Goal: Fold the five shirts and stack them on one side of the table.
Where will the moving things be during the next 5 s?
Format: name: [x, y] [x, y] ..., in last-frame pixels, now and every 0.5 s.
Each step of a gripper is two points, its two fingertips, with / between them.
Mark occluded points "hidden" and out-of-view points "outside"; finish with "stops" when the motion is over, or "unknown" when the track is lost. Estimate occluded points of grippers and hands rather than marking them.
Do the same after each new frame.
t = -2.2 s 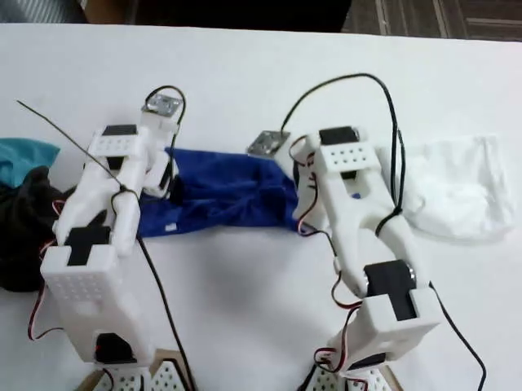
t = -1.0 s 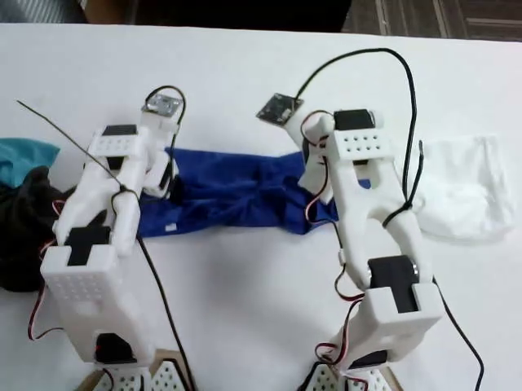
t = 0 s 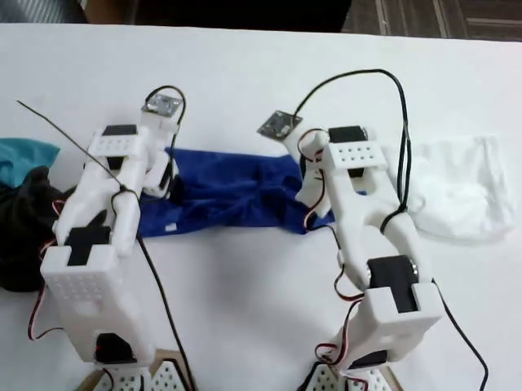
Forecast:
right gripper: [318, 201]/[325, 197] [322, 187]/[329, 183] [325, 173]/[333, 169] [329, 160]/[336, 156] [330, 143]/[337, 139] [315, 161]/[323, 157] [296, 172]/[310, 165] [293, 152]/[314, 141] [296, 162]/[307, 157] [289, 159]/[299, 154] [282, 156]/[292, 151]

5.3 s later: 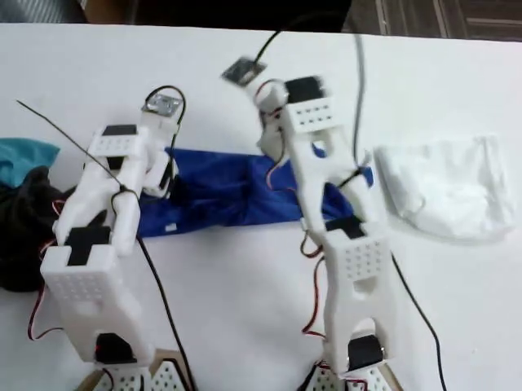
left gripper: [169, 200]/[177, 200] [169, 200]/[177, 200] [169, 200]/[177, 200] [169, 200]/[177, 200] [127, 184]/[142, 183] [121, 180]/[142, 177] [129, 182]/[145, 180] [137, 186]/[146, 184] [135, 187]/[144, 185] [137, 185]/[145, 184] [150, 165]/[158, 164]
right gripper: [278, 154]/[287, 149] [303, 162]/[312, 157] [328, 169]/[337, 165] [352, 177]/[361, 173] [362, 179]/[371, 175] [363, 186]/[372, 182] [363, 197]/[372, 193] [363, 209]/[372, 205] [363, 211]/[372, 207] [363, 211]/[372, 207] [378, 230]/[387, 228]

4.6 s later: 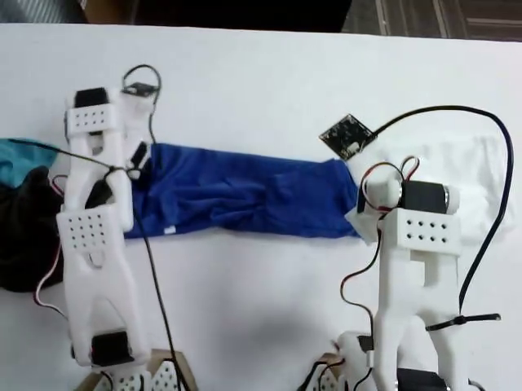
blue shirt: [243, 194] [236, 188] [239, 186] [277, 191] [286, 194] [284, 199] stops
left gripper: [138, 185]/[146, 183] [153, 160]/[161, 160] [188, 145]/[196, 147] [290, 171]/[296, 177] [326, 188]/[333, 197] [269, 162]/[283, 173] [177, 131]/[195, 136] [140, 159]/[157, 160] [133, 192]/[146, 194] [140, 215]/[151, 218] [140, 215]/[151, 218]
right gripper: [363, 211]/[372, 207] [382, 235]/[391, 233] [396, 260]/[405, 260] [393, 285]/[402, 284] [394, 285]/[403, 284] [394, 285]/[403, 284] [383, 262]/[393, 260] [355, 204]/[368, 198] [334, 181]/[352, 173] [326, 178]/[346, 169] [329, 169]/[350, 160]

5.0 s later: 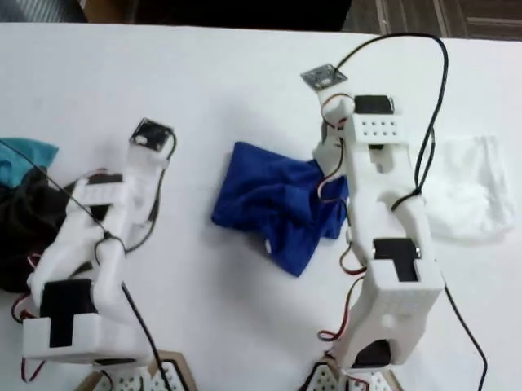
blue shirt: [282, 203] [282, 203] [286, 197] stops
right gripper: [329, 169]/[350, 160] [330, 179]/[341, 173] [335, 160]/[343, 156] [340, 149]/[349, 144] [325, 153]/[336, 148] [300, 158]/[312, 152] [296, 189]/[307, 184] [298, 190]/[308, 185] [304, 187]/[313, 181] [314, 191]/[323, 186] [317, 199]/[326, 195]

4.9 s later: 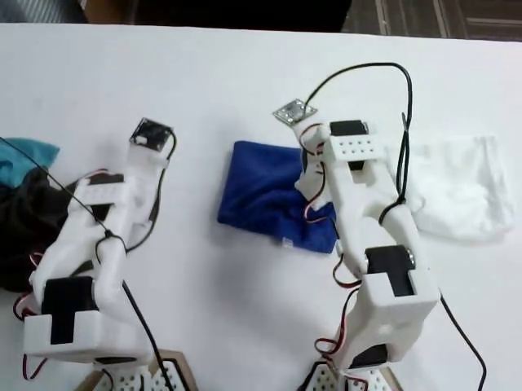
blue shirt: [287, 195] [287, 195] [287, 195] [287, 195] [286, 197] [286, 198] [286, 198] [286, 198] [285, 196] [294, 191] [336, 177]
right gripper: [315, 195]/[324, 191] [328, 215]/[336, 210] [341, 225]/[350, 221] [336, 218]/[345, 214] [324, 218]/[334, 213] [335, 204]/[350, 199] [331, 203]/[355, 199] [327, 203]/[357, 199] [322, 203]/[342, 199] [330, 190]/[339, 187] [372, 168]/[380, 166]

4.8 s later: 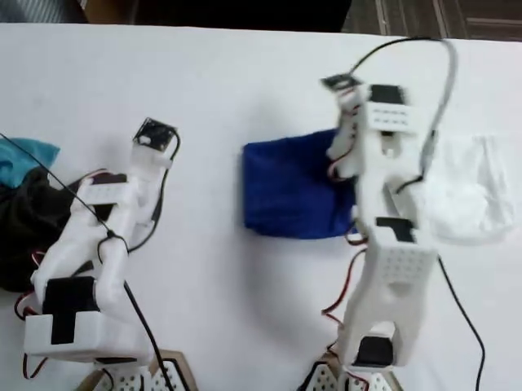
blue shirt: [308, 184] [377, 167] [426, 167] [455, 166] [445, 178] [452, 177] [453, 177] [454, 177] [454, 177] [454, 177] [459, 178]
right gripper: [347, 176]/[356, 173] [409, 156]/[418, 154] [454, 151]/[462, 148] [489, 156]/[498, 154] [481, 169]/[489, 167] [485, 172]/[494, 170] [479, 163]/[494, 161] [436, 176]/[452, 174] [409, 189]/[421, 188] [420, 191]/[431, 190] [432, 195]/[443, 194]

